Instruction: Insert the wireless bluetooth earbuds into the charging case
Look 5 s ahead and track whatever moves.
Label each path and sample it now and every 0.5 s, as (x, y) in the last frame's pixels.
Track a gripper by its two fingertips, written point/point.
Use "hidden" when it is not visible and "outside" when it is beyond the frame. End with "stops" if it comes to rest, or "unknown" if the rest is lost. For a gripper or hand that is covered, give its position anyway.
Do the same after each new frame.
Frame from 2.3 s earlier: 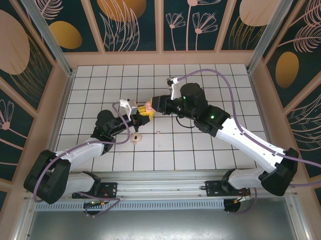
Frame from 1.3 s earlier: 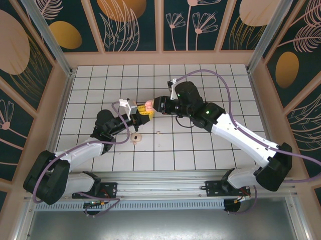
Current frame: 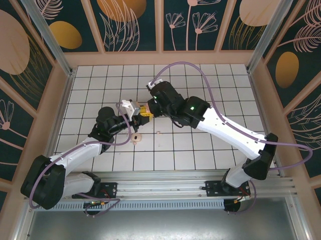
robot's right gripper: (152, 102)/(156, 100) (153, 103)/(156, 101) (152, 105)/(155, 103) (151, 108)/(158, 105) (157, 100)/(168, 97) (153, 105)/(159, 104) (154, 105)/(157, 104) (154, 106)/(157, 105) (153, 108)/(156, 106) (152, 110)/(157, 107) (154, 105)/(162, 101)

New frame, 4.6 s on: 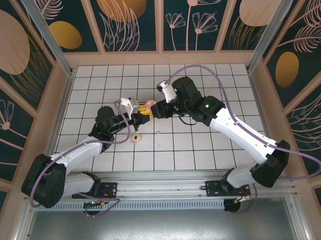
robot's right gripper: (152, 110)/(158, 106) (154, 105)/(162, 101) (152, 108)/(160, 105) (156, 111)/(164, 108) (160, 108)/(167, 106) (161, 106)/(164, 105) (158, 107)/(161, 107) (156, 106)/(158, 105) (155, 105)/(158, 104) stops

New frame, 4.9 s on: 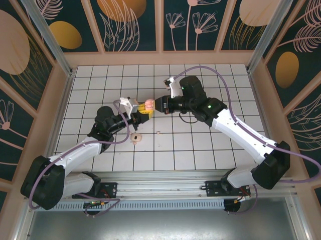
round pink charging case: (149, 104) (135, 100) (121, 97) (110, 98) stops
pink earbud: (134, 143) (134, 143) (134, 143) (134, 143) (134, 143) hidden hidden hidden hidden hidden (183, 145)
pink earbud: (148, 103) (133, 99) (118, 96) (108, 97) stops
robot's left gripper: (151, 108)/(152, 110) (137, 100)/(139, 101) (122, 101)/(124, 101) (112, 101)/(114, 100) stops
robot's right gripper: (154, 104)/(156, 104) (154, 104)/(158, 104) (140, 130)/(145, 130) (133, 138)/(139, 139) (133, 142)/(140, 143) (132, 142)/(138, 142) (134, 142)/(139, 143) (136, 143)/(139, 143) (151, 143)/(154, 143) (175, 143)/(178, 143) (182, 145)/(188, 144)

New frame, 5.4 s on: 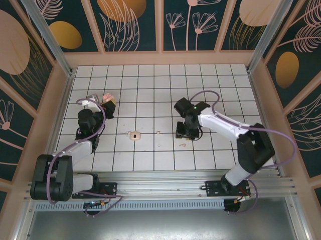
round pink charging case: (108, 98) (108, 98) (108, 98) (108, 98) (108, 98) (108, 98) (108, 98) (109, 98) (109, 98) (115, 97) (130, 99)
pink earbud: (106, 97) (106, 97) (106, 97) (106, 97) (106, 97) (106, 97) (106, 97) (106, 97) (106, 97) (112, 96) (128, 98)
robot's left gripper: (110, 101)/(112, 100) (110, 101)/(112, 100) (110, 101)/(112, 100) (110, 101)/(112, 100) (110, 101)/(112, 100) (110, 101)/(112, 100) (110, 101)/(112, 100) (110, 101)/(112, 100) (111, 101)/(113, 100) (115, 100)/(117, 100) (135, 103)/(137, 104)
robot's right gripper: (180, 138)/(186, 139) (180, 148)/(185, 151) (180, 145)/(186, 148) (181, 143)/(185, 146) (181, 139)/(186, 141) (180, 137)/(185, 139) (180, 138)/(184, 139) (179, 139)/(183, 140) (179, 140)/(183, 140) (179, 136)/(182, 137) (172, 107)/(175, 107)

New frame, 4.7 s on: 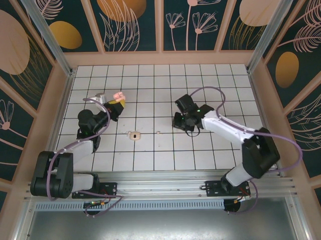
round pink charging case: (119, 97) (138, 101) (143, 105) (143, 105) hidden (142, 104) (142, 104) (143, 104) (144, 104) (145, 104) (160, 98)
pink earbud: (116, 96) (136, 100) (141, 103) hidden hidden hidden hidden (141, 103) hidden hidden hidden
robot's left gripper: (121, 100)/(123, 101) (139, 104)/(140, 106) (144, 108)/(145, 110) (144, 108)/(145, 111) (144, 107)/(145, 110) (144, 107)/(145, 110) (144, 107)/(145, 110) (144, 107)/(145, 109) (145, 106)/(146, 109) (145, 105)/(146, 108) (160, 101)/(161, 102)
robot's right gripper: (175, 125)/(178, 126) (168, 101)/(171, 101) (146, 95)/(149, 94) (139, 100)/(142, 99) (139, 102)/(142, 101) (141, 104)/(143, 102) (139, 105)/(145, 102) (147, 97)/(154, 94) (140, 103)/(143, 101) (152, 99)/(156, 97) (191, 101)/(197, 106)

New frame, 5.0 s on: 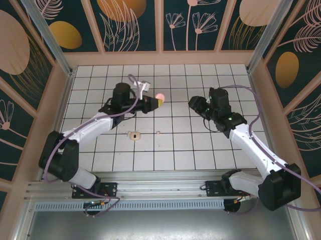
round pink charging case: (160, 98) hidden hidden hidden (180, 110) stops
robot's left gripper: (159, 101)/(161, 102) (176, 107)/(178, 106) (181, 109)/(183, 108) (182, 113)/(185, 112) (177, 113)/(183, 111) (166, 111)/(173, 109) (139, 132)/(149, 130) (127, 137)/(138, 134) (128, 139)/(140, 137) (131, 136)/(142, 135) (132, 136)/(143, 135)
robot's right gripper: (191, 101)/(196, 106) (198, 106)/(203, 111) (200, 107)/(205, 111) (200, 107)/(204, 111) (202, 106)/(207, 110) (202, 104)/(206, 108) (200, 104)/(204, 109) (198, 105)/(202, 109) stops

